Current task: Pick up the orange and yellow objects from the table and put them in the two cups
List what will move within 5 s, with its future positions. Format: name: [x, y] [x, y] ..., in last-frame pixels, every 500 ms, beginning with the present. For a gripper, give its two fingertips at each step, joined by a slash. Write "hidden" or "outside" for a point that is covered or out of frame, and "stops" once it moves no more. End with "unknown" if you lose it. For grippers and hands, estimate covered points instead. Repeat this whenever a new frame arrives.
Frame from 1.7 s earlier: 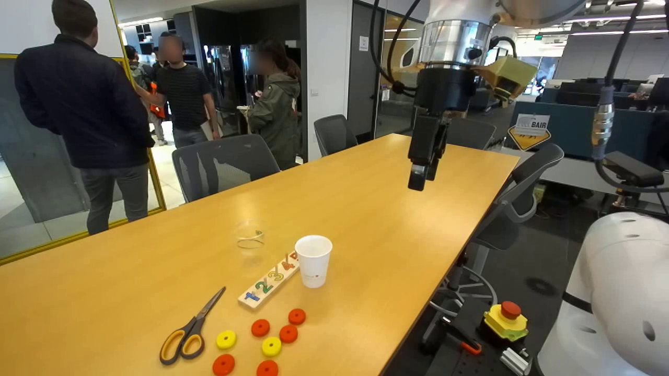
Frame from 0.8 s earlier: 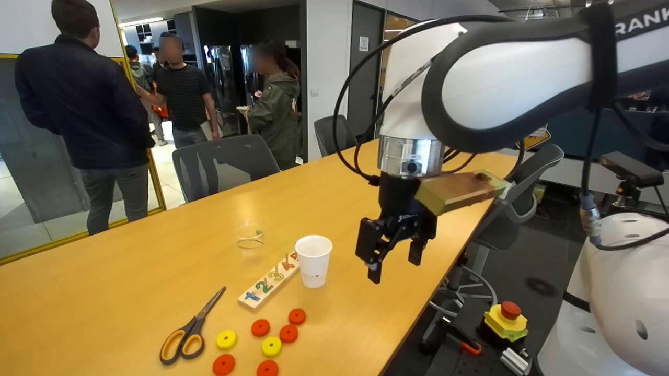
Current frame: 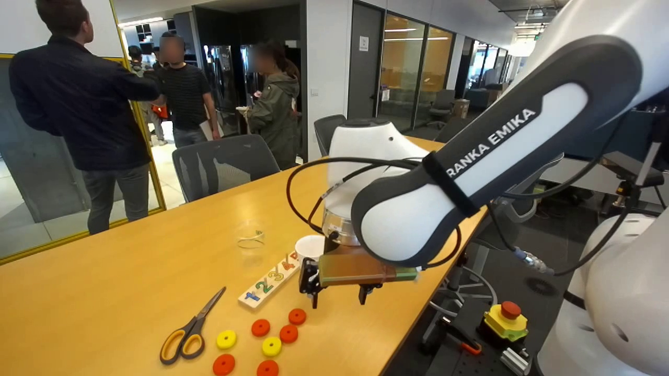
orange ring disc: [297, 316] [297, 316] [297, 316] [297, 316] [297, 316] [297, 316] [297, 316] [298, 316] [300, 315] [290, 304] [287, 263]
gripper: [359, 299]/[316, 303] [360, 308]/[318, 314] [344, 309]/[304, 312] [329, 312]/[289, 312] [321, 313]/[282, 311] [321, 311]/[283, 310] [322, 314]/[283, 317] [318, 317]/[283, 319] [311, 316]/[293, 318] [299, 310]/[281, 312] [293, 263]/[276, 265]

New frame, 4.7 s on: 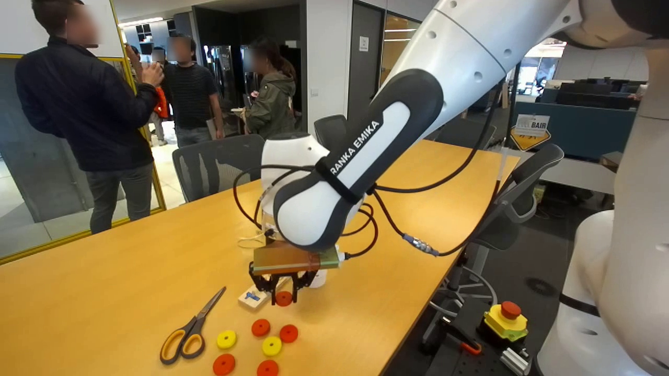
orange ring disc: [283, 299] [290, 247] [307, 233] hidden hidden hidden hidden hidden hidden hidden hidden
gripper: [293, 300]/[275, 302] [298, 246]/[281, 248] [318, 233]/[302, 235] [328, 235]/[305, 239] [334, 235]/[300, 242] [334, 265]/[294, 269] [343, 293]/[303, 287] [341, 335]/[304, 321] [323, 341]/[288, 322] [315, 336]/[282, 316] [306, 338]/[271, 319]

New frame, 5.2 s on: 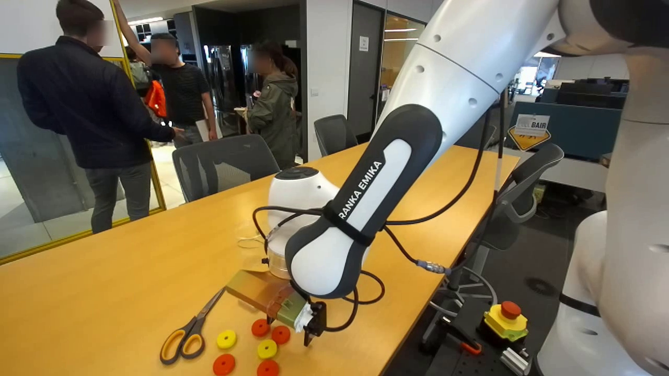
gripper: [306, 341]/[272, 322] [306, 340]/[271, 323] [308, 338]/[272, 323] [309, 337]/[273, 322] [312, 332]/[276, 317] [315, 336]/[279, 323] [312, 346]/[274, 334] [310, 347]/[269, 339] [308, 343]/[266, 337] [308, 340]/[268, 335] [296, 337]/[277, 335]

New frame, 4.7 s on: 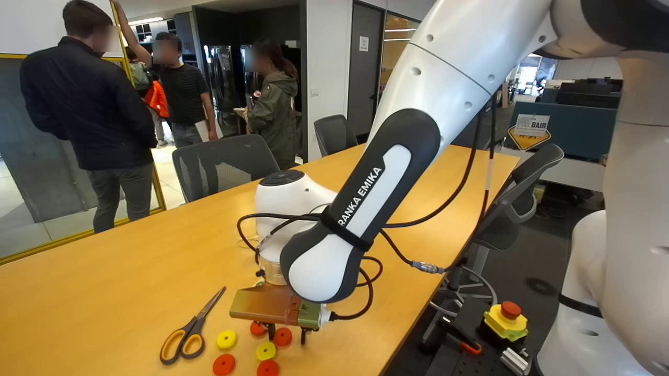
orange ring disc: [282, 337] [285, 328] [281, 287] [293, 242] [308, 233] hidden hidden hidden hidden hidden hidden
gripper: [302, 339]/[272, 335] [295, 336]/[277, 334] [288, 285]/[270, 284] [302, 241]/[285, 240] [319, 232]/[303, 233] [328, 235]/[309, 237] [333, 230]/[299, 238] [315, 250]/[280, 264] [311, 290]/[275, 308] [300, 305]/[264, 323] [303, 313]/[268, 332]

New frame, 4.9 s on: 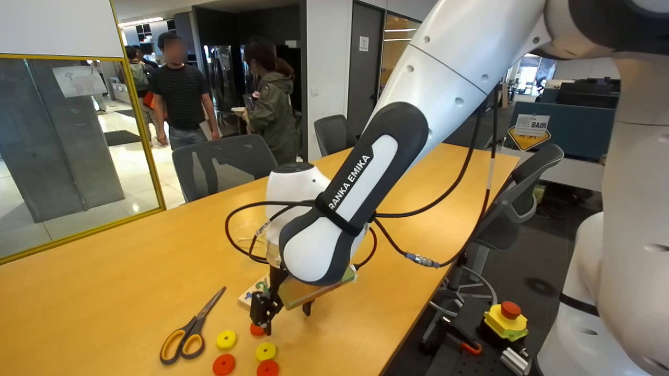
orange ring disc: [259, 327] [259, 327] [259, 327] [259, 327] [259, 327] [266, 322] [266, 306] [283, 268] [300, 230] [310, 231] [316, 235]
gripper: [304, 313]/[268, 332] [291, 314]/[254, 332] [286, 315]/[248, 334] [284, 312]/[247, 332] [283, 314]/[248, 332] [273, 316]/[256, 325] [272, 301]/[256, 309] [280, 249]/[264, 254] [305, 223]/[291, 226] [320, 228]/[305, 231] [326, 234]/[307, 239]

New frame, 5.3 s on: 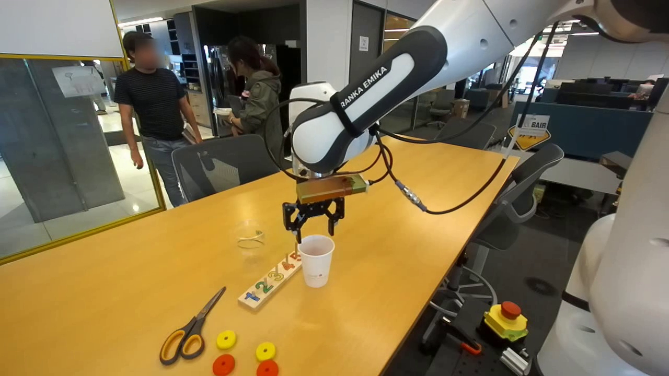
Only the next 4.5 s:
gripper: [330, 234]/[301, 241] [317, 249]/[282, 260] [312, 286]/[272, 303] [313, 316]/[270, 333] [307, 330]/[263, 347] [304, 341]/[259, 360] [293, 345]/[247, 363] [291, 337]/[246, 353] stops

